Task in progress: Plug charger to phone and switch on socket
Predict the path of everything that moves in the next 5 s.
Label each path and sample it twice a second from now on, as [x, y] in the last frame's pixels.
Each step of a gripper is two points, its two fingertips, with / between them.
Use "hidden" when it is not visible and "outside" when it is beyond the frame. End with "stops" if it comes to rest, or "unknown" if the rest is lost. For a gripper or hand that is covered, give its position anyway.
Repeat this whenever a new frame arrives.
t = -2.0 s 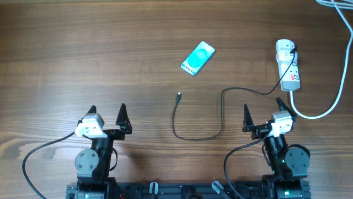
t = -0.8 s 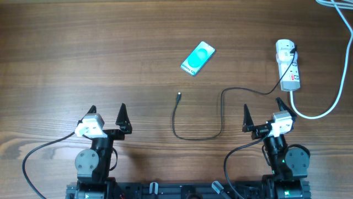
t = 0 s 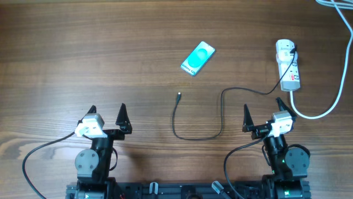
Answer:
robot's left gripper: [95, 106]/[123, 104] [95, 106]/[123, 104] [95, 106]/[123, 104] [91, 102]/[120, 101] [81, 94]/[113, 99] [86, 32]/[120, 31] [130, 29]/[159, 23] [148, 26]/[174, 21] [176, 37]/[201, 38] [194, 52]/[217, 57] [192, 48]/[214, 55]

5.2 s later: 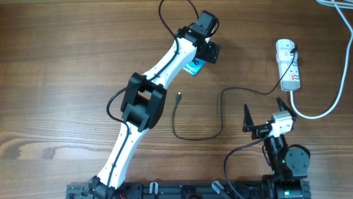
blue-screen smartphone: [197, 58] [198, 58] [198, 59] [197, 60] [195, 63] [175, 70] [149, 70] [145, 69] stops
robot's left gripper: [192, 48]/[214, 55] [187, 55]/[208, 62] [181, 66]/[201, 73] [185, 57]/[206, 65] [187, 61]/[202, 66] [168, 71]/[184, 73] [138, 73]/[155, 70] [137, 73]/[161, 69] [126, 57]/[150, 51] [132, 61]/[156, 55] [135, 72]/[158, 68]

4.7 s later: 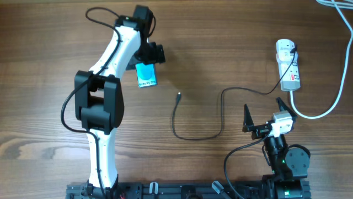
blue-screen smartphone: [146, 69] [146, 69] [146, 70] [146, 71] [148, 72] [144, 71] [159, 85] [161, 85] [162, 85] [162, 83] [162, 80]
robot's left gripper: [136, 68]/[160, 63] [135, 70]/[158, 66] [136, 78]/[156, 73] [149, 91]/[170, 89] [145, 86]/[168, 80] [137, 76]/[154, 68] [151, 88]/[171, 83] [151, 86]/[174, 80] [149, 87]/[172, 81] [153, 79]/[172, 75] [151, 82]/[172, 78]

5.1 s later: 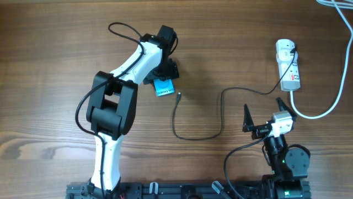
blue-screen smartphone: [162, 79] [162, 79] [162, 79] [166, 80] [170, 82] [175, 85] [178, 87] [178, 87] [178, 87] [175, 82] [176, 66]
robot's left gripper: [152, 82]/[172, 78] [152, 80]/[171, 75] [153, 79]/[171, 74] [160, 80]/[175, 74] [170, 84]/[183, 76] [172, 85]/[186, 77] [173, 88]/[187, 80] [173, 88]/[187, 80] [172, 88]/[188, 79] [171, 90]/[190, 78] [173, 77]/[186, 65]
robot's right gripper: [246, 105]/[277, 98] [246, 105]/[277, 98] [245, 105]/[276, 97] [249, 94]/[281, 83] [233, 60]/[257, 56] [196, 80]/[209, 80] [182, 87]/[196, 86] [179, 93]/[188, 92] [180, 92]/[184, 92] [181, 92]/[181, 92] [183, 81]/[184, 81]

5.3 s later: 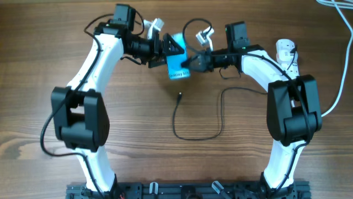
blue-screen smartphone: [176, 56] [174, 44] [175, 41] [174, 38] [174, 36] [174, 36] [173, 37] [172, 38] [170, 39] [168, 42] [162, 62]
robot's left gripper: [172, 60]/[184, 51] [181, 42]/[186, 38] [182, 38]/[185, 36] [182, 42]/[184, 39] [183, 39]/[184, 38] [183, 38]/[184, 37] [183, 38]/[185, 36] [181, 42]/[182, 41] [178, 40]/[178, 40] [173, 45]/[173, 44] [155, 65]/[156, 64]
robot's right gripper: [181, 65]/[181, 65] [179, 56]/[179, 56] [178, 54]/[178, 54] [177, 50]/[177, 51] [177, 50]/[177, 50] [178, 50]/[177, 50] [178, 50]/[178, 50] [176, 51]/[176, 52] [175, 51]/[174, 54] [183, 45]/[181, 50] [188, 50]/[190, 60]

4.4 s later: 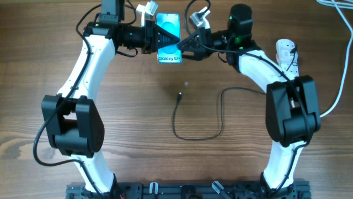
blue-screen smartphone: [169, 38] [163, 58] [159, 74] [161, 78] [163, 82] [163, 82] [155, 69] [138, 50] [131, 46] stops
robot's left gripper: [176, 41]/[176, 41] [153, 63]/[154, 63] [161, 78]/[162, 78] [162, 83]/[165, 83] [162, 83]/[166, 83] [163, 83]/[164, 83] [160, 70]/[160, 70] [143, 47]/[144, 47] [138, 49]/[138, 49] stops
robot's right gripper: [179, 47]/[177, 53] [190, 46]/[188, 55] [195, 71]/[212, 78] [203, 75]/[222, 79] [204, 75]/[224, 80] [206, 77]/[224, 81] [207, 82]/[224, 84] [178, 97]/[193, 95] [170, 102]/[177, 101] [186, 105]/[186, 105] [213, 97]/[213, 97]

